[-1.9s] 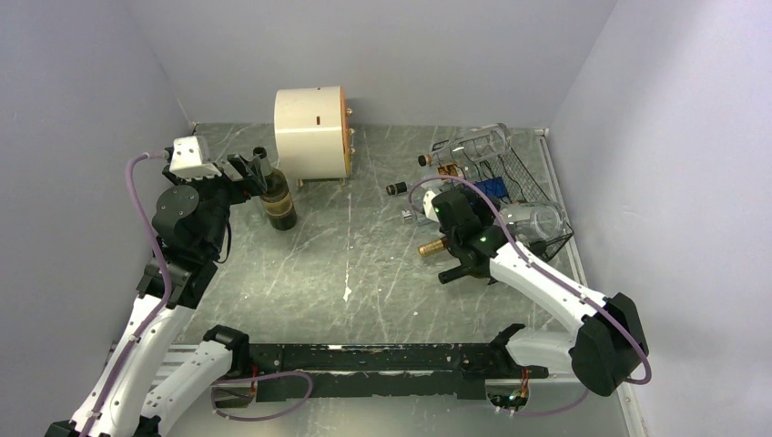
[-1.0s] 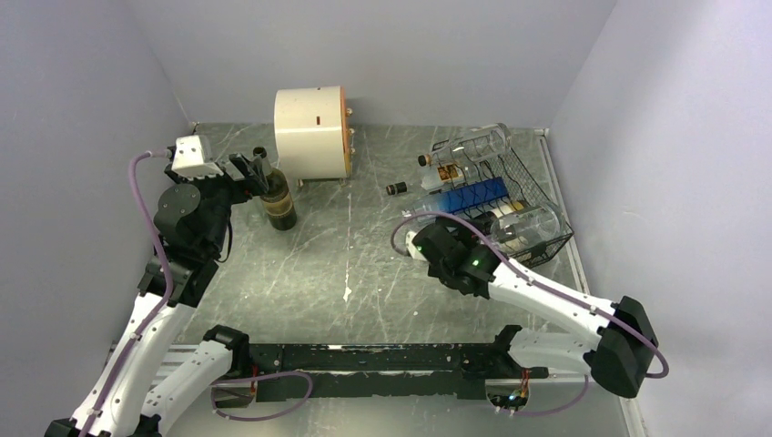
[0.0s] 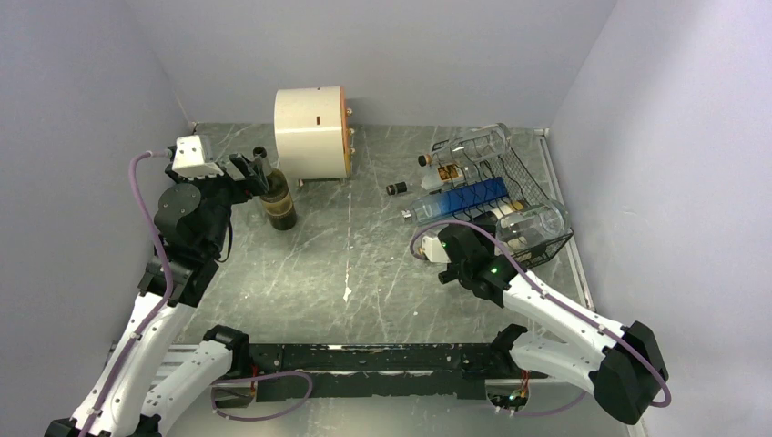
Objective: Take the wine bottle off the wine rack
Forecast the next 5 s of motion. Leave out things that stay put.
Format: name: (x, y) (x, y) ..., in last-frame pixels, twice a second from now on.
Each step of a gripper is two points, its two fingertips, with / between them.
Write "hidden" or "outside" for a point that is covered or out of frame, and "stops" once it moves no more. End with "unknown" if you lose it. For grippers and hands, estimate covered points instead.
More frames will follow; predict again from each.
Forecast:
clear bottle with white cap: (525, 227) (524, 227) (523, 225) (520, 222) (513, 210) (505, 198) (499, 190) hidden (342, 194) (311, 200) (314, 198)
robot's right gripper: (486, 249)/(488, 221) (487, 240)/(488, 218) (490, 235)/(490, 224) (482, 221)/(486, 210) (485, 202)/(495, 194) (494, 181)/(508, 178) (477, 154)/(491, 152) (386, 159)/(399, 155) (327, 170)/(339, 167) (299, 178)/(309, 173) (298, 174)/(309, 169)

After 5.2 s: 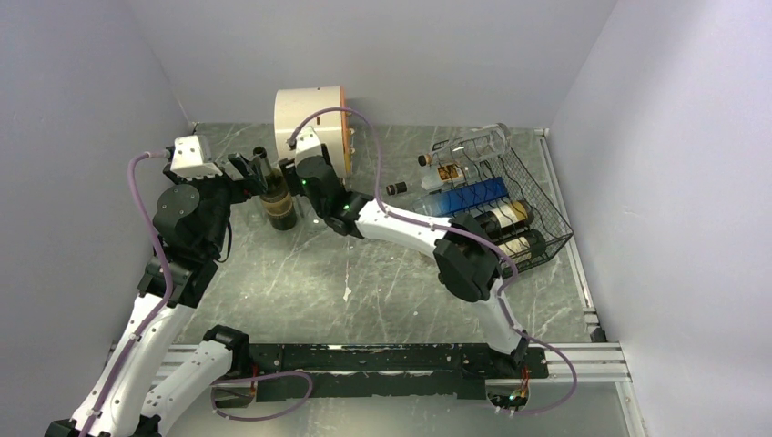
robot's left gripper: (217, 162)/(257, 156) (218, 162)/(258, 156) (228, 162)/(266, 158) (231, 163)/(269, 159) (237, 163)/(274, 160) (238, 164)/(276, 161) (234, 164)/(274, 161) stops
robot's right gripper: (291, 171)/(312, 163) (304, 168)/(339, 154) (379, 197)/(415, 178) (418, 190)/(445, 171) (429, 193)/(450, 166) (433, 187)/(447, 158) (426, 174)/(437, 148) (427, 164)/(435, 143) (431, 157)/(438, 144) (450, 140)/(459, 131) (463, 139)/(474, 132)

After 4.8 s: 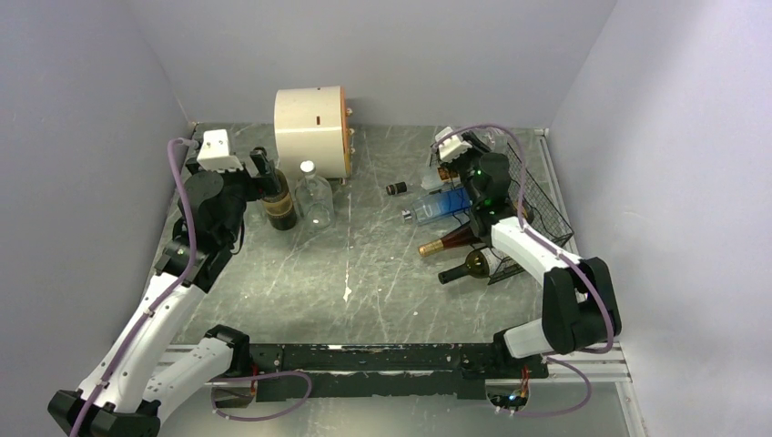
clear bottle with black cap: (476, 145) (484, 146) hidden hidden hidden (359, 185) (351, 188) (349, 195) stops
robot's right gripper: (458, 139)/(469, 131) (468, 139)/(479, 132) (459, 134)/(470, 127) (435, 133)/(446, 124) (398, 126)/(409, 117) (348, 154)/(357, 145) (334, 158)/(343, 150) (335, 166)/(344, 159) (330, 171)/(343, 160) (337, 162)/(367, 133) (395, 219)/(411, 180)

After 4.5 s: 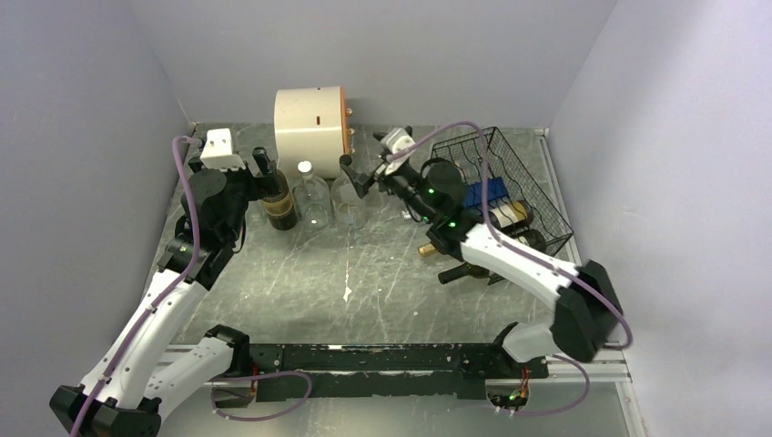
dark green wine bottle with white label: (497, 257) (497, 257) (497, 257) (497, 257) (497, 257) (488, 260) (471, 265) (454, 270) (421, 271) (376, 262) (331, 253)
robot's right gripper: (341, 164)/(371, 134) (400, 226)/(414, 186) (458, 293)/(457, 255) (464, 288)/(458, 255) (466, 279)/(460, 256) (460, 276)/(456, 265) (445, 280)/(441, 270) (420, 294)/(415, 283) (393, 303)/(389, 291) (366, 301)/(365, 289) (312, 264)/(315, 251)

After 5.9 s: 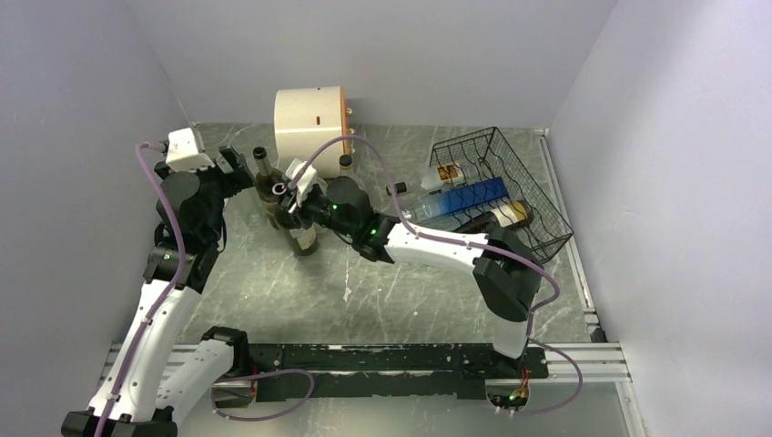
red-brown wine bottle with gold foil: (481, 227) (481, 227) (481, 227) (481, 227) (481, 227) (481, 227) (481, 227) (481, 227) (481, 227) (470, 231) (453, 238)
robot's right gripper: (274, 205)/(280, 194) (280, 204)/(288, 194) (281, 203)/(290, 192) (284, 208)/(306, 178) (360, 242)/(373, 204) (425, 268)/(428, 233) (436, 266)/(438, 236) (440, 249)/(444, 225) (440, 240)/(442, 223) (435, 242)/(436, 232) (412, 250)/(412, 241)

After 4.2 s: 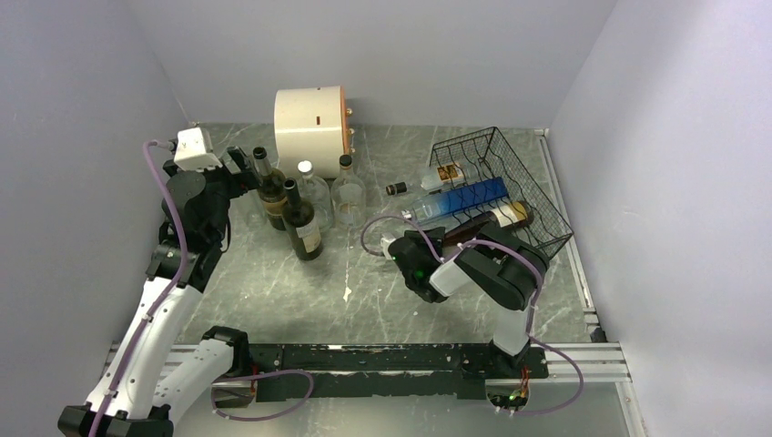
red-brown wine bottle with gold foil: (481, 227) (463, 234) (444, 242) (414, 257) (394, 262) hidden (370, 235) (352, 224) (343, 219) (338, 218) (335, 217)
robot's right gripper: (439, 239)/(441, 227) (427, 244)/(427, 235) (401, 255)/(402, 245) (367, 267)/(368, 256) (343, 259)/(347, 248) (346, 227)/(355, 218) (347, 205)/(357, 197) (331, 189)/(341, 182) (321, 186)/(331, 179) (314, 181)/(323, 174) (309, 182)/(323, 171)

